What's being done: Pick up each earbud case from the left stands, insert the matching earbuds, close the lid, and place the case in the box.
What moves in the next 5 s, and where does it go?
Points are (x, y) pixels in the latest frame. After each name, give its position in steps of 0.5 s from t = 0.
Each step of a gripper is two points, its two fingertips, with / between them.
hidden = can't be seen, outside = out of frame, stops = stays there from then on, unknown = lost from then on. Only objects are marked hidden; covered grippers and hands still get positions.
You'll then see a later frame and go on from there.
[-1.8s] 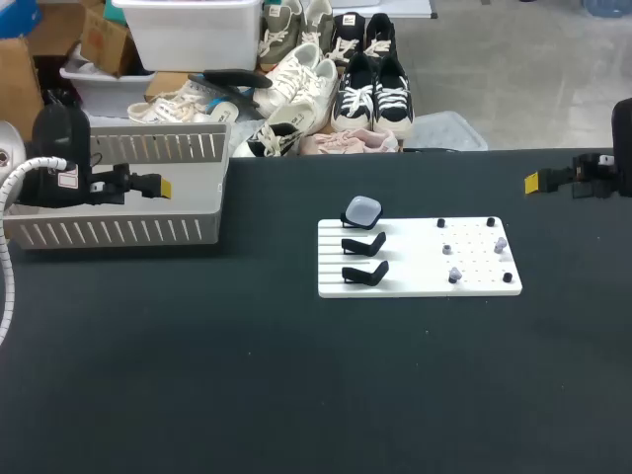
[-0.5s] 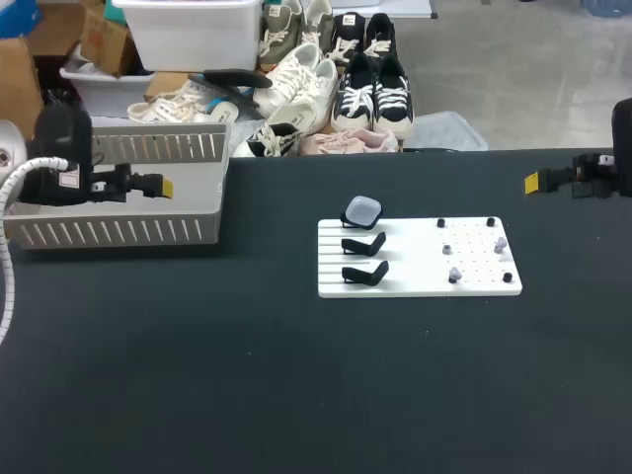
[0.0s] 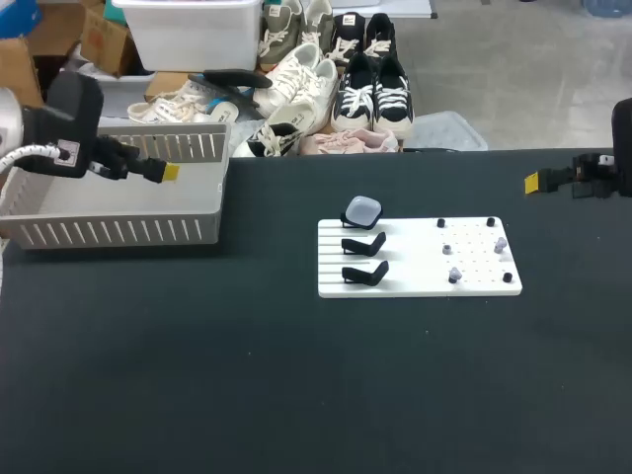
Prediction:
robot's left gripper: (138, 153)/(175, 172) (190, 142)/(208, 176) (239, 144)/(248, 182) (282, 158)/(286, 195) (315, 175)/(316, 211) (335, 186)/(337, 211) (345, 198)/(348, 223) (351, 202)/(353, 225) (358, 203)/(360, 225) (359, 203)/(361, 224) (361, 205)/(362, 221)

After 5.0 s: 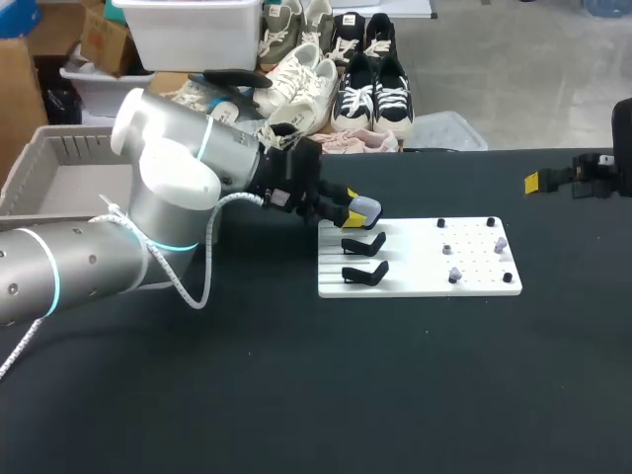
lavender earbud case: (363, 211) (351, 195) (342, 188) (339, 196) (337, 202) (340, 203) (373, 208) (382, 216) (387, 222) (391, 226) (393, 228)
robot's left gripper: (361, 205)/(362, 221) (355, 197)/(356, 207) (339, 185)/(339, 197) (339, 198)/(339, 211) (336, 199)/(337, 212) (339, 200)/(341, 213) (373, 204)/(374, 217) (385, 213)/(386, 227) (387, 220)/(388, 233) (391, 223)/(392, 236) (393, 226)/(393, 239)
robot's right gripper: (529, 187)/(573, 191) (529, 187)/(573, 191) (529, 187)/(573, 191) (529, 187)/(573, 191) (529, 187)/(573, 191) (529, 187)/(572, 191) (520, 207)/(563, 203) (497, 226)/(539, 214) (462, 232)/(507, 219) (451, 235)/(497, 221) (449, 239)/(496, 225)

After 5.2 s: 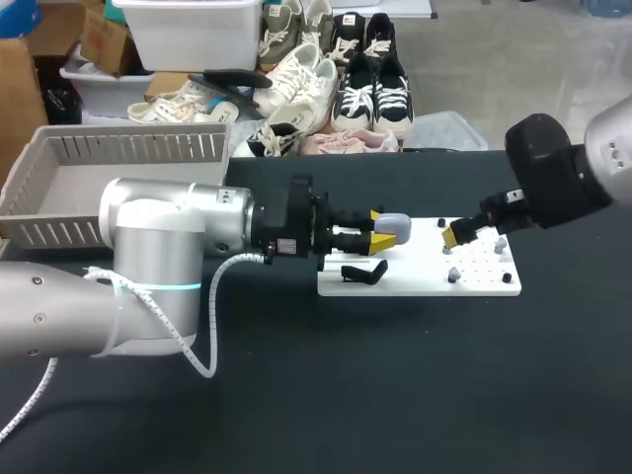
robot's right gripper: (449, 241)/(496, 228) (439, 242)/(486, 228) (420, 237)/(467, 221) (406, 238)/(454, 223) (401, 237)/(448, 223) (399, 236)/(446, 221) (399, 234)/(446, 220) (395, 216)/(443, 202) (402, 228)/(450, 213) (403, 239)/(451, 224) (401, 235)/(449, 219)

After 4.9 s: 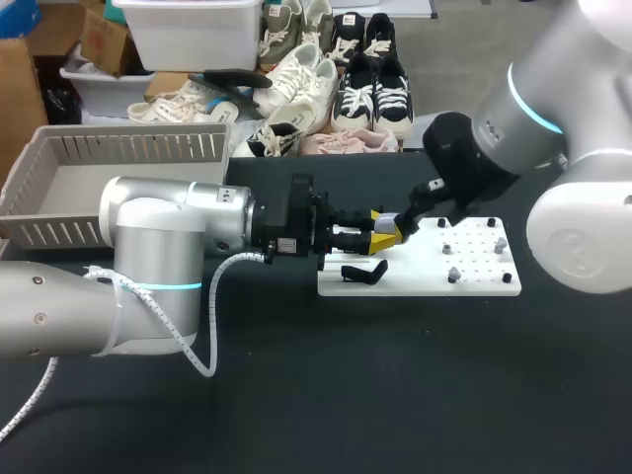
robot's right gripper: (402, 236)/(449, 220) (402, 221)/(450, 208) (421, 205)/(469, 184) (482, 221)/(537, 195) (485, 241)/(538, 217) (494, 242)/(519, 231) (493, 246)/(514, 236) (493, 248)/(514, 239) (495, 250)/(512, 242) (500, 250)/(508, 246) (500, 249)/(508, 245)

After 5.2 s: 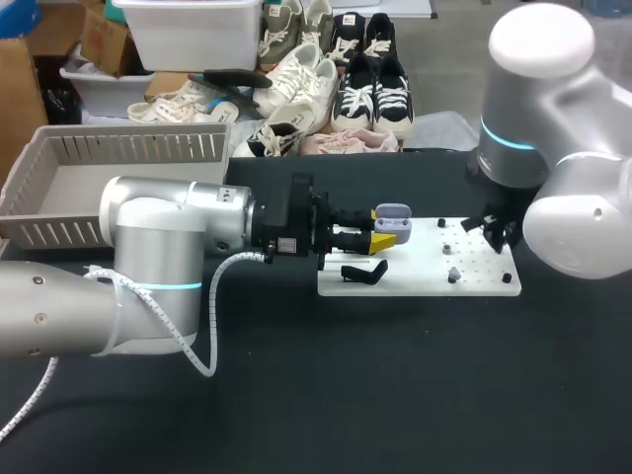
lavender earbud: hidden hidden hidden (436, 226) (422, 224) (413, 217) (409, 212) (403, 212) stops
robot's right gripper: (500, 247)/(508, 243) (497, 236)/(506, 233) (464, 236)/(474, 231) (432, 235)/(443, 231) (421, 227)/(432, 224) (410, 220)/(421, 221) (408, 216)/(419, 217) (397, 209)/(408, 212) (394, 216)/(405, 218) stops

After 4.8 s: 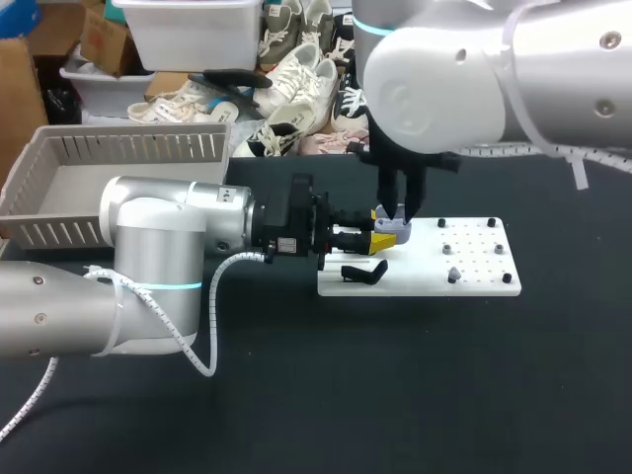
robot's right gripper: (398, 217)/(408, 219) (398, 218)/(408, 220) (399, 220)/(409, 222) (398, 224)/(408, 226) (395, 213)/(417, 218) (415, 208)/(446, 214) (453, 231)/(486, 242) (458, 262)/(488, 277) (447, 265)/(473, 277) (448, 268)/(471, 279) (451, 272)/(470, 281)

